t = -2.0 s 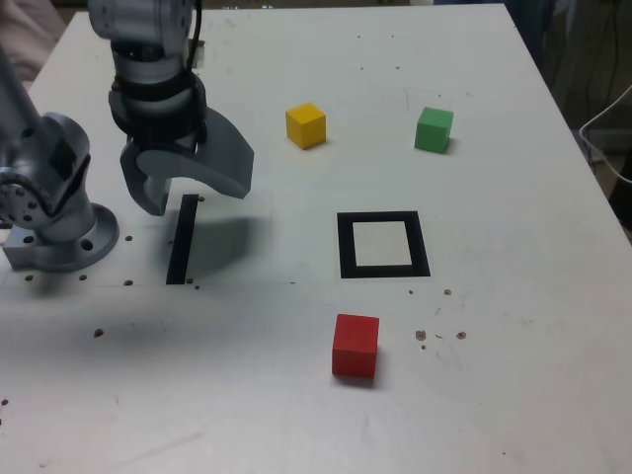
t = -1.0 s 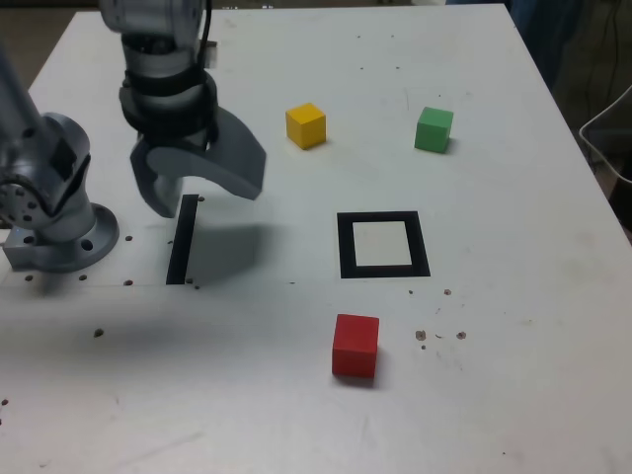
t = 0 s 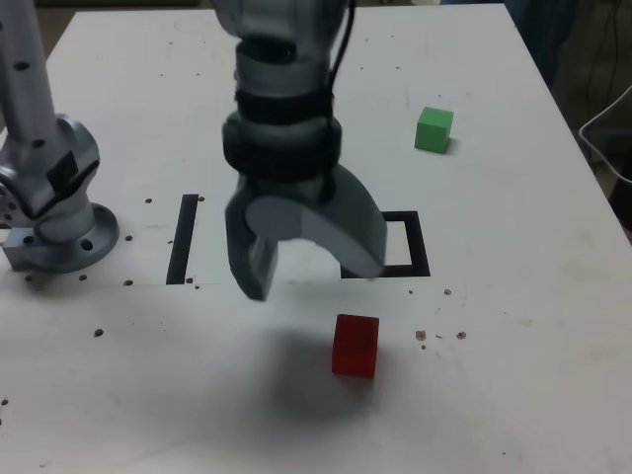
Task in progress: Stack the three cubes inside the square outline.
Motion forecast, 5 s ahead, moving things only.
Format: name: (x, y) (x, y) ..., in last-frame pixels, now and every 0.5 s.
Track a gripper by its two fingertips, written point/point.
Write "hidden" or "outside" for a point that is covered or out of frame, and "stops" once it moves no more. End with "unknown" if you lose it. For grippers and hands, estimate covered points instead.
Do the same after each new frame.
red cube: (355, 346) (355, 346) (353, 345) (349, 343) (341, 342) (359, 275) (376, 213) (382, 217) (381, 222) (378, 227) (376, 231)
gripper: (374, 295)/(269, 280) (388, 353)/(290, 335) (397, 373)/(314, 357) (363, 362)/(319, 353) (348, 354)/(323, 349) (360, 297)/(341, 294) (381, 217)/(364, 217) (385, 227)/(368, 226) (404, 238)/(359, 236) (437, 246)/(353, 239) (425, 202)/(337, 195)

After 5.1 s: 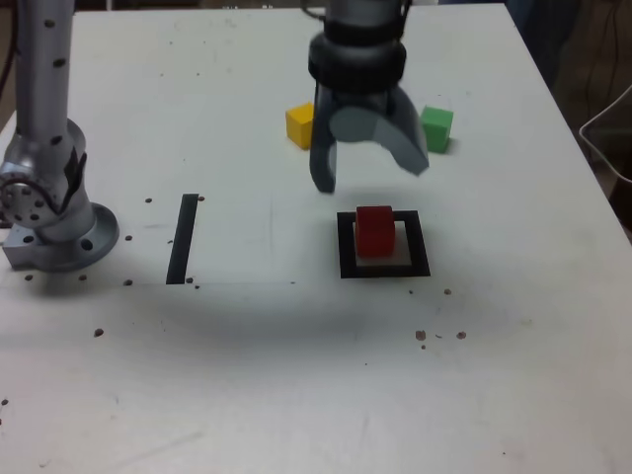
yellow cube: (306, 125) (306, 125) (307, 125) (308, 125) (317, 124) (321, 124) (318, 116) (328, 116) (347, 156) (362, 182) (374, 203)
gripper: (421, 191)/(334, 183) (354, 136)/(278, 126) (342, 113)/(271, 115) (350, 133)/(292, 138) (342, 132)/(299, 136) (317, 138)/(305, 140) (312, 124)/(301, 126) (326, 130)/(312, 129) (352, 181)/(337, 181) (365, 218)/(349, 217) (376, 222)/(360, 221)

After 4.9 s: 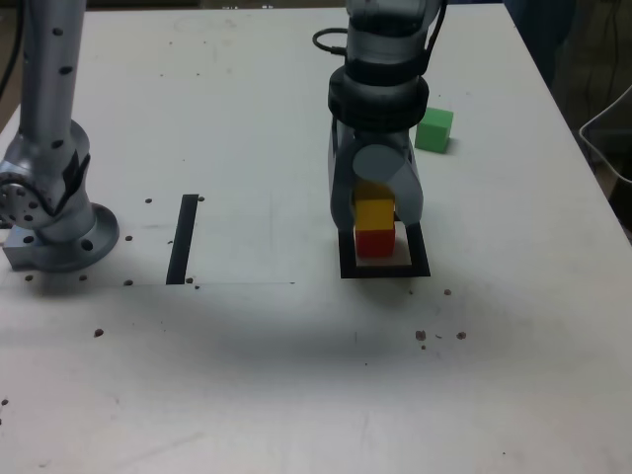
green cube: (433, 129) (433, 129) (433, 129) (433, 129) (433, 129) (433, 129) (433, 129) (433, 129) (438, 132) (440, 135) (438, 106)
gripper: (375, 221)/(359, 220) (383, 221)/(359, 220) (429, 219)/(350, 216) (438, 198)/(348, 197) (438, 104)/(351, 101) (465, 114)/(391, 96) (467, 140)/(404, 120) (465, 140)/(421, 128) (456, 140)/(432, 135) (448, 142)/(435, 140) (445, 114)/(431, 111)

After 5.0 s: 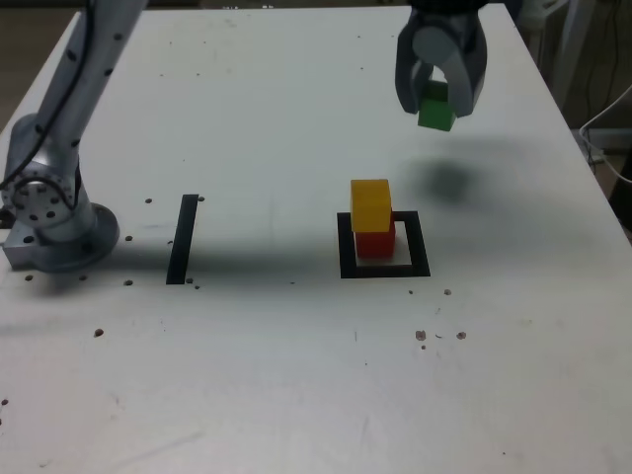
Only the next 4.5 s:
green cube: (438, 106) (373, 107) (352, 145) (371, 167) (369, 170) (370, 175) stops
gripper: (445, 114)/(431, 111) (384, 113)/(367, 110) (358, 153)/(339, 151) (379, 173)/(361, 172) (426, 180)/(355, 175) (445, 184)/(349, 176) (409, 146)/(311, 140) (297, 150)/(207, 134) (221, 201)/(136, 180) (258, 189)/(173, 179)

